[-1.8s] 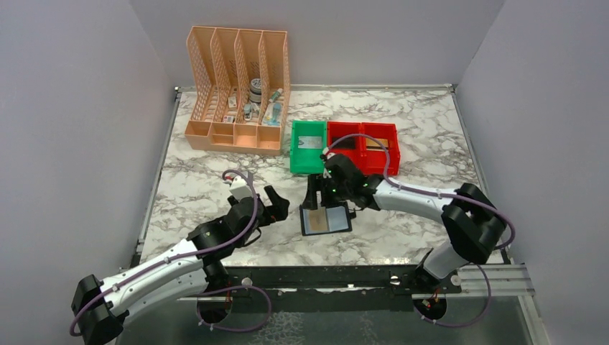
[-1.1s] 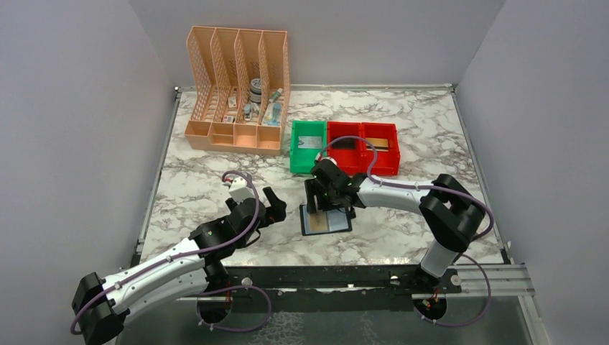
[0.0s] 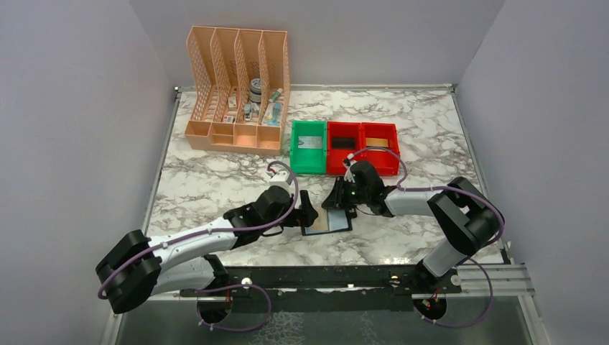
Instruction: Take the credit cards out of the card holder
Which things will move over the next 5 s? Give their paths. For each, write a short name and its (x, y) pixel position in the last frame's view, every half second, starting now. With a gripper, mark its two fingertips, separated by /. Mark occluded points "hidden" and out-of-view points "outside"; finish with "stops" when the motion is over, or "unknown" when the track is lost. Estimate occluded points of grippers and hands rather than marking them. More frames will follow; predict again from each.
robot's left gripper: (293, 212)/(317, 213) (309, 211)/(329, 211) (307, 211)/(326, 211) (312, 216)/(329, 216) (314, 216)/(331, 216) (315, 214)/(331, 214) (300, 210)/(318, 208) (293, 208)/(313, 207) (305, 211)/(324, 212) (319, 216)/(334, 218) (324, 222)/(331, 222)
robot's right gripper: (323, 206)/(326, 206) (326, 208)/(327, 208) (329, 213)/(330, 213) (334, 214)/(334, 214) (335, 213)/(335, 213) (333, 210)/(334, 210) (331, 212)/(337, 212) (326, 212)/(332, 211) (328, 211)/(334, 211) stops

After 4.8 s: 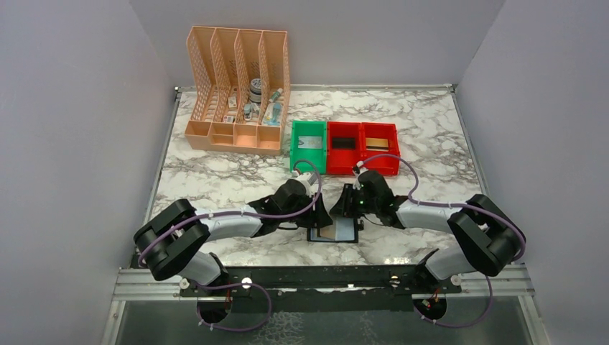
robot's left gripper: (321, 220)/(332, 222) (325, 222)/(329, 222) (320, 223)/(323, 223) (319, 223)/(322, 224) (316, 223)/(321, 223) (322, 218)/(327, 219) (312, 215)/(321, 215) (315, 218)/(324, 219) stops

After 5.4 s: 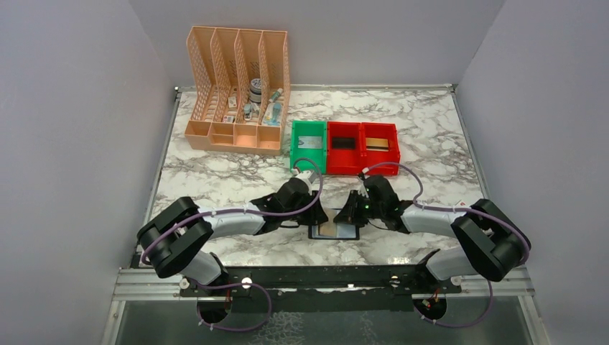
gold credit card: (328, 223) (333, 222) (338, 222) (342, 222) (347, 224) stops
robot's left gripper: (323, 218)/(328, 219) (331, 220)/(336, 221) (335, 219)/(342, 220) (337, 223)/(352, 225) (332, 217)/(347, 220) (297, 217)/(317, 219) (287, 222)/(308, 224) (290, 218)/(311, 221) (304, 211)/(324, 213) (329, 209)/(342, 210) (336, 219)/(345, 219)
robot's right gripper: (334, 219)/(335, 220) (336, 219)/(338, 220) (349, 209)/(352, 210) (363, 195)/(369, 197) (357, 199)/(364, 201) (348, 213)/(356, 213) (348, 223)/(357, 223) (351, 226)/(360, 225) (347, 227)/(353, 227) (347, 212)/(351, 213) (350, 216)/(354, 217)

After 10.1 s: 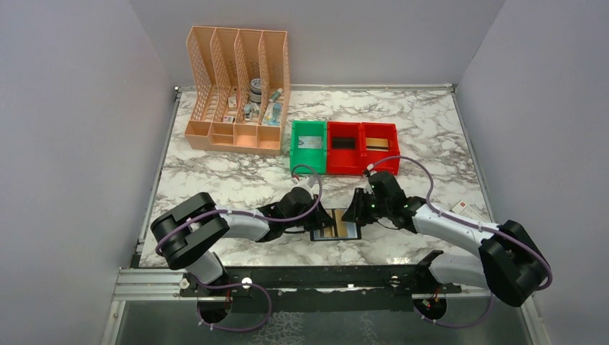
gold credit card: (338, 223) (339, 223) (328, 215) (315, 194) (309, 193) (320, 193) (325, 195) (328, 196) stops
robot's left gripper: (334, 222)/(335, 222) (337, 221)/(337, 221) (324, 214)/(324, 214) (311, 195)/(311, 195) (305, 194)/(305, 194) (315, 194)/(315, 194) (319, 195)/(319, 195) (323, 196)/(323, 196) stops
robot's right gripper: (343, 218)/(347, 219) (346, 221)/(350, 222) (345, 207)/(357, 208) (355, 184)/(370, 183) (349, 184)/(357, 184) (344, 197)/(346, 195) (334, 199)/(334, 197) (331, 195)/(331, 195) stops

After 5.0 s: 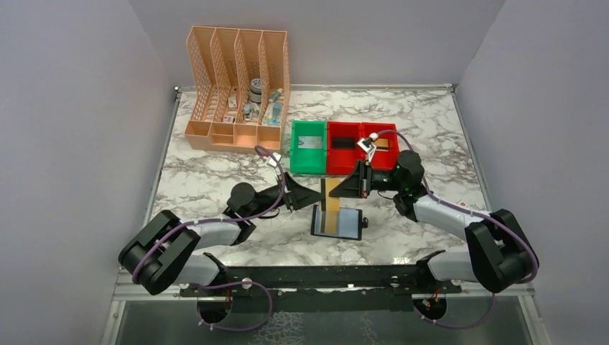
gold credit card: (330, 194) (352, 148) (374, 143) (375, 142) (375, 143) (376, 144) (376, 145) (376, 145) hidden hidden hidden
robot's left gripper: (324, 193)/(325, 193) (309, 195)/(320, 196) (288, 192)/(309, 194) (271, 191)/(296, 197) (264, 192)/(290, 199) stops
robot's right gripper: (330, 193)/(330, 193) (353, 147)/(354, 146) (379, 139)/(380, 139) (381, 139)/(382, 138) (376, 140)/(377, 139) (376, 129)/(377, 128) (375, 134)/(376, 133) (374, 135)/(374, 135) (372, 143)/(374, 138) (373, 145)/(375, 138) (373, 148)/(376, 141)

